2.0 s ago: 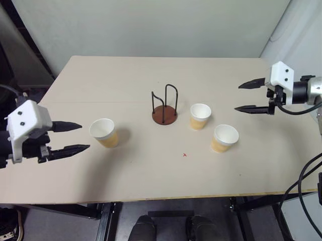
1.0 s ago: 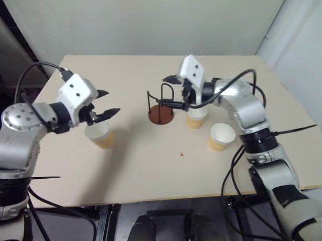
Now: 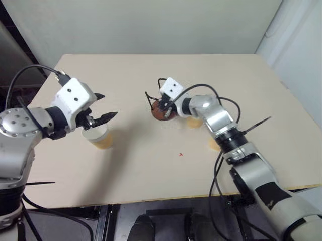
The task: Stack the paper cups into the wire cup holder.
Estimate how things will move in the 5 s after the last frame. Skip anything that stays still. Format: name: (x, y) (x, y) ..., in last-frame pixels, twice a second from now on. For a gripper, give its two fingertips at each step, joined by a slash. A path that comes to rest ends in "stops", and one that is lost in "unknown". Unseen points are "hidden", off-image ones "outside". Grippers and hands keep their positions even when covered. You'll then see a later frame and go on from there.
wire cup holder with wooden base: (161, 101) (176, 139) (176, 152) (176, 152) (176, 152) (176, 152) (176, 152) (174, 152) stops
tan and white paper cup: (221, 137) (219, 136) (216, 136) (216, 136) (215, 136) (215, 134) (187, 110) (174, 150) stops
tan and white paper cup: (196, 115) (193, 115) (191, 115) (191, 115) (190, 115) (190, 115) hidden (188, 115) (187, 114) (185, 113) (186, 107)
tan and white paper cup: (98, 135) (100, 135) (97, 135) (96, 136) (96, 136) (95, 137) (94, 137) (92, 138) (91, 139) (86, 141) (88, 141)
left gripper: (105, 96)/(118, 112) (122, 134)/(125, 155) (125, 139)/(125, 161) (129, 120)/(131, 142) (131, 127)/(134, 148) (128, 126)/(132, 146) (125, 123)/(129, 144) (125, 128)/(129, 149) (134, 110)/(141, 129) stops
right gripper: (158, 101)/(158, 105) (183, 139)/(186, 144) (185, 144)/(191, 157) (225, 120)/(234, 146) (213, 136)/(221, 155) (216, 137)/(215, 143) (199, 112)/(195, 122) (182, 135)/(189, 149) (188, 88)/(188, 106) (184, 106)/(186, 120) (187, 107)/(185, 112)

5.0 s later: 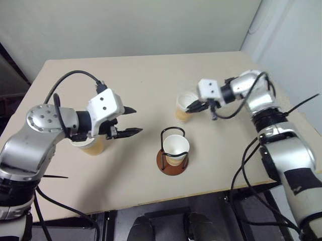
tan and white paper cup: (186, 107) (180, 112) (180, 130) (175, 145) stops
left gripper: (136, 111)/(143, 130) (133, 124)/(135, 146) (131, 128)/(133, 150) (122, 125)/(126, 145) (73, 134)/(74, 154) (78, 145)/(78, 164) (96, 130)/(96, 139) (93, 117)/(93, 125) (88, 130)/(87, 147) (89, 138)/(87, 156) (90, 144)/(92, 148)
right gripper: (187, 107)/(185, 112) (191, 113)/(189, 121) (186, 133)/(186, 139) (180, 135)/(189, 149) (176, 87)/(182, 120) (180, 94)/(187, 128) (206, 101)/(212, 134) (225, 106)/(229, 139) (218, 107)/(223, 138) (215, 108)/(220, 139) (216, 109)/(220, 140)

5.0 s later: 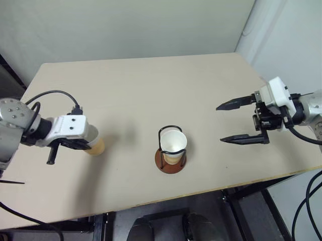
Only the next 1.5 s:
tan and white paper cup: (89, 140) (154, 95) (175, 129) (178, 144)
left gripper: (90, 144)/(92, 148) (145, 99)/(150, 109) (168, 128)/(166, 138) (176, 132)/(160, 150)
right gripper: (216, 109)/(220, 140) (237, 102)/(238, 134) (241, 104)/(241, 138) (241, 102)/(240, 136)

